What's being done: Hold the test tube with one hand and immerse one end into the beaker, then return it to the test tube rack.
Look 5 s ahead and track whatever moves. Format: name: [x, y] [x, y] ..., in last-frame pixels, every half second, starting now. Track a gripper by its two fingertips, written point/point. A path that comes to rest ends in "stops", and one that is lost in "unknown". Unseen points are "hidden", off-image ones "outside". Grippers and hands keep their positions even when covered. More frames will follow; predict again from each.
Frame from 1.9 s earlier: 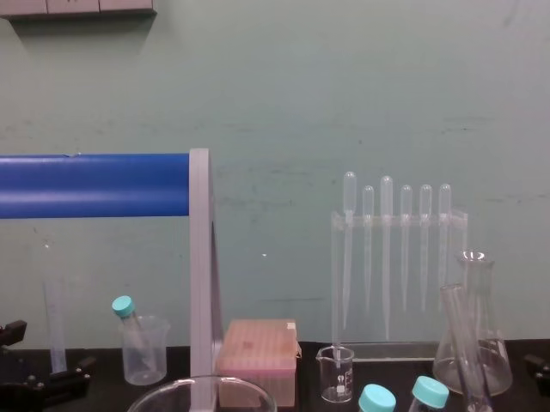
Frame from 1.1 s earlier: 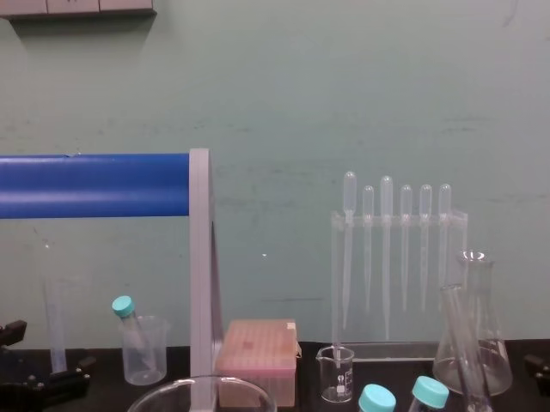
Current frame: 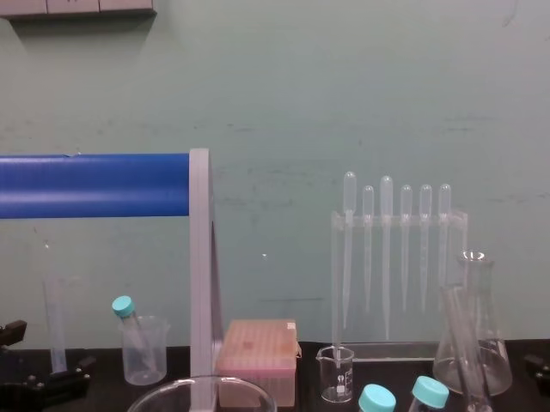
right gripper: [538, 382]/[528, 362] [540, 274]/[528, 259] [475, 179]/[518, 159] [448, 256]/[481, 223] [425, 306]/[460, 273] [420, 326]/[455, 293] [422, 337]/[456, 305] [422, 337]/[456, 305] [423, 334]/[455, 305] [431, 326]/[446, 311] [434, 324]/[446, 311]

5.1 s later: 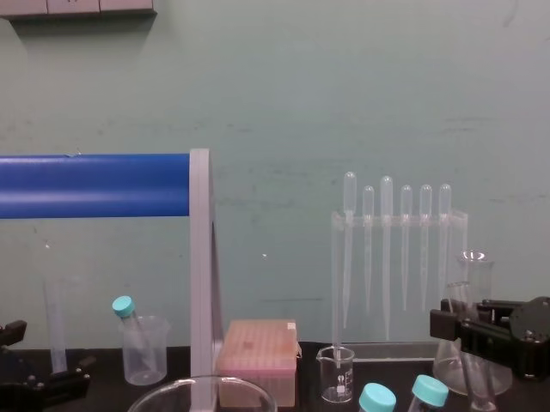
glass test tube: [480, 389] [481, 358] [485, 276] [472, 272] [469, 282] [469, 281] [469, 281] [469, 281] [469, 281] [458, 257] [340, 183]
right gripper: [435, 324]/[446, 312] [442, 277]/[452, 270] [455, 186]/[466, 182] [447, 183]/[459, 180] [443, 195]/[455, 191] [443, 195]/[455, 191] [443, 195]/[455, 191] [443, 195]/[455, 191] [443, 195]/[455, 191] [436, 171]/[448, 167] [322, 87]/[333, 83]

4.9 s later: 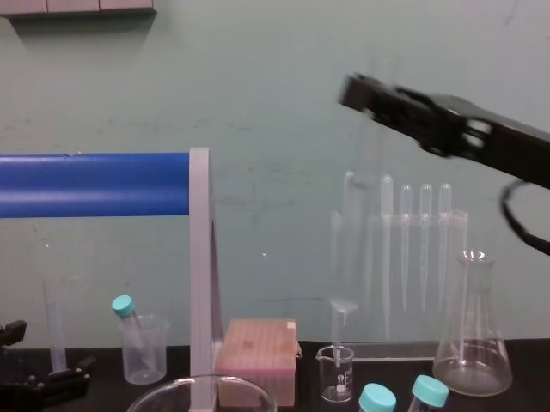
glass test tube: [363, 185] [246, 179] [227, 233] [208, 287] [192, 334] [192, 352] [192, 359] stops
right gripper: [346, 92]/[357, 87] [225, 65]/[235, 66] [197, 131]/[208, 127] [169, 197]/[180, 189] [147, 254]/[158, 242] [146, 278]/[157, 265] [145, 287]/[156, 274] stops

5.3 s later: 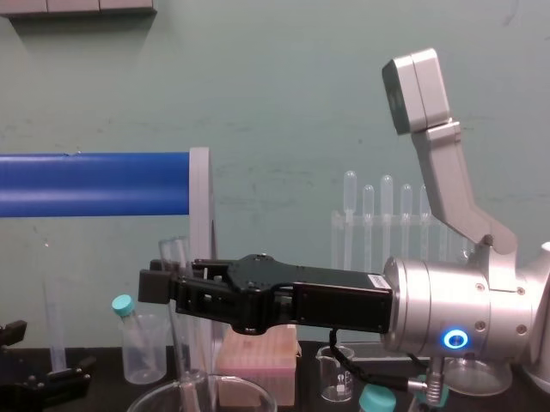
glass test tube: [192, 357] [192, 357] [192, 357] [192, 357] [192, 357] [192, 357] [192, 357] [192, 357] [195, 341] [219, 247] [292, 95]
right gripper: [144, 286]/[156, 273] [144, 286]/[156, 273] [144, 286]/[156, 273] [144, 286]/[156, 273] [144, 286]/[156, 273] [144, 286]/[156, 273] [144, 286]/[156, 273] [144, 286]/[156, 273] [150, 263]/[161, 252] [186, 153]/[197, 148] [279, 0]/[289, 1]

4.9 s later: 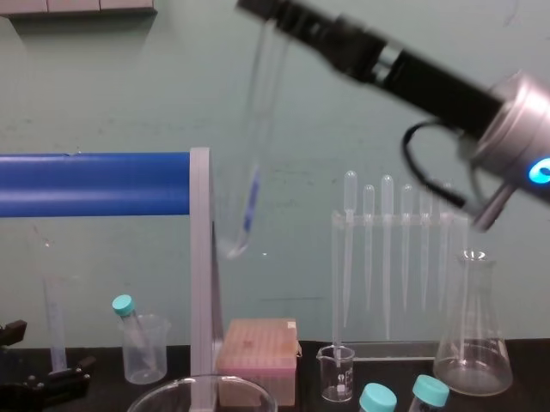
glass test tube: [260, 110] [424, 106] [504, 184] [522, 271] [514, 296] [503, 315] [492, 344] [486, 364] [484, 376] [480, 379] [476, 384]
right gripper: [243, 0]/[253, 2] [414, 5]/[424, 7] [487, 75]/[498, 75] [495, 170]/[505, 167] [484, 204]/[495, 199] [472, 228]/[483, 223] [457, 262]/[467, 256] [449, 286]/[459, 279] [444, 302]/[455, 294] [441, 304]/[453, 295] [434, 306]/[460, 291]

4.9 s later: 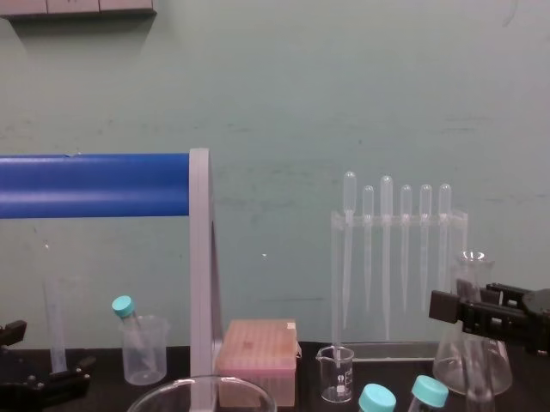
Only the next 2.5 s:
right gripper: [435, 306]/[460, 291] [432, 308]/[463, 289] [464, 194]/[433, 199] [524, 281]/[504, 273] [534, 343]/[513, 334] [533, 353]/[513, 344]

